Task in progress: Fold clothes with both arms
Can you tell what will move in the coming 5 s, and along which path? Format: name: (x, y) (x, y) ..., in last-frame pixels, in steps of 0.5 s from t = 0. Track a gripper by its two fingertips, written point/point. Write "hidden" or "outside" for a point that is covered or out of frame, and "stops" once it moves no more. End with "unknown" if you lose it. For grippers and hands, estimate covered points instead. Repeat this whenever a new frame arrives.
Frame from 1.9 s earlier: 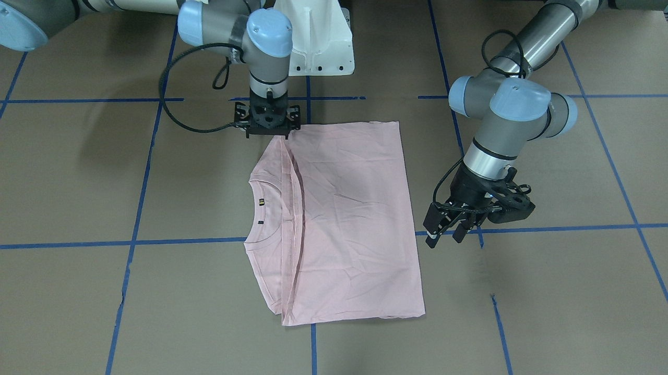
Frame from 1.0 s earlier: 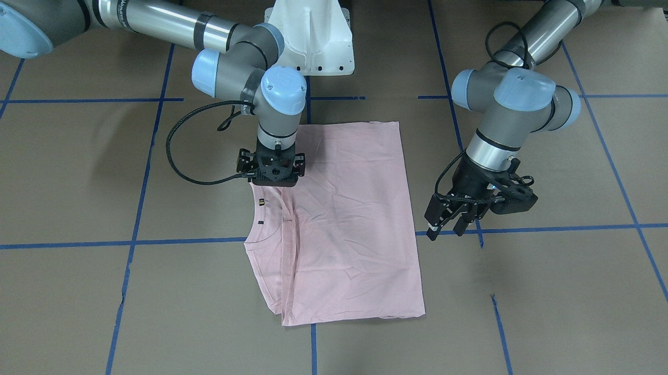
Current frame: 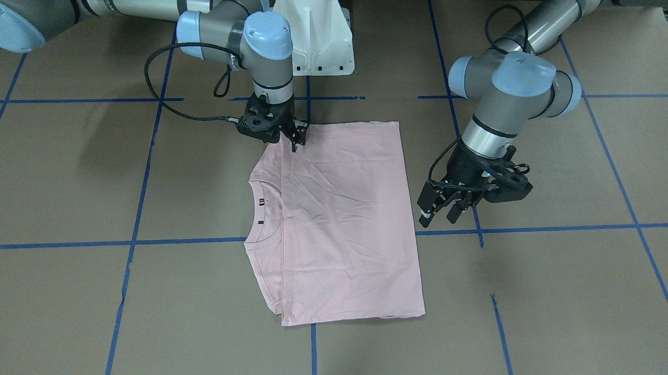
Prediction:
pink T-shirt: (336, 223) (336, 223) (336, 223) (335, 222) (333, 219) (330, 216) (328, 214) (326, 212) stops
robot's left gripper: (449, 223)/(423, 227) (440, 215)/(415, 218) (440, 214)/(414, 217) (439, 213)/(414, 216) (440, 213)/(414, 215) (438, 195)/(415, 198) (393, 142)/(374, 148) (385, 120)/(367, 129) (386, 115)/(369, 124) (382, 111)/(367, 119) (381, 110)/(367, 117)
robot's right gripper: (296, 151)/(266, 142) (293, 145)/(276, 135) (291, 142)/(275, 132) (287, 140)/(274, 131) (283, 135)/(282, 135) (279, 126)/(278, 126) (269, 120)/(268, 119) stops

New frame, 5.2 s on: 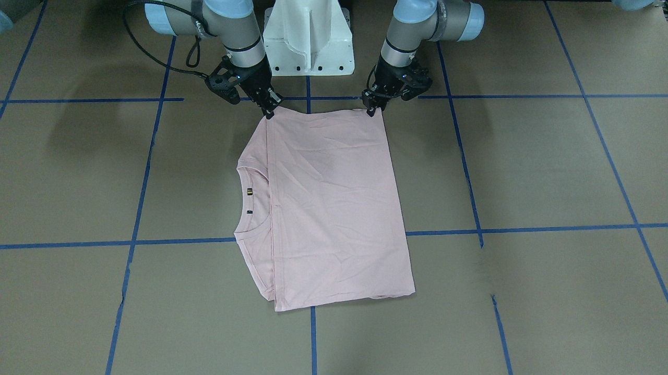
pink T-shirt: (325, 209) (319, 195) (314, 180) (309, 166) (310, 183) (311, 201) (312, 212) stops
robot's left gripper: (379, 111)/(369, 116) (375, 114)/(374, 114) (372, 101)/(371, 101) (368, 73)/(368, 73) (375, 133)/(375, 133) (392, 187)/(391, 188) (391, 214)/(391, 215) (409, 265)/(401, 268) (415, 256)/(392, 262) (436, 233)/(415, 233) (564, 231)/(538, 223)
robot's right gripper: (270, 118)/(269, 117) (270, 118)/(270, 117) (267, 109)/(266, 108) (255, 81)/(254, 80) (256, 132)/(255, 132) (260, 201)/(259, 201) (261, 225)/(260, 224) (259, 260)/(253, 255) (261, 279)/(235, 255) (228, 256)/(198, 237) (83, 256)/(40, 253)

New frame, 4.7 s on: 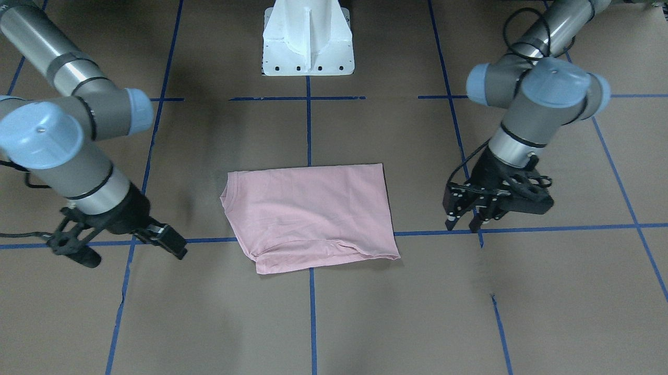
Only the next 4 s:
robot's left gripper: (470, 232)/(448, 230) (617, 223)/(589, 213) outside outside outside outside outside outside outside
robot's right gripper: (185, 256)/(152, 241) (32, 251)/outside outside outside outside outside outside outside outside

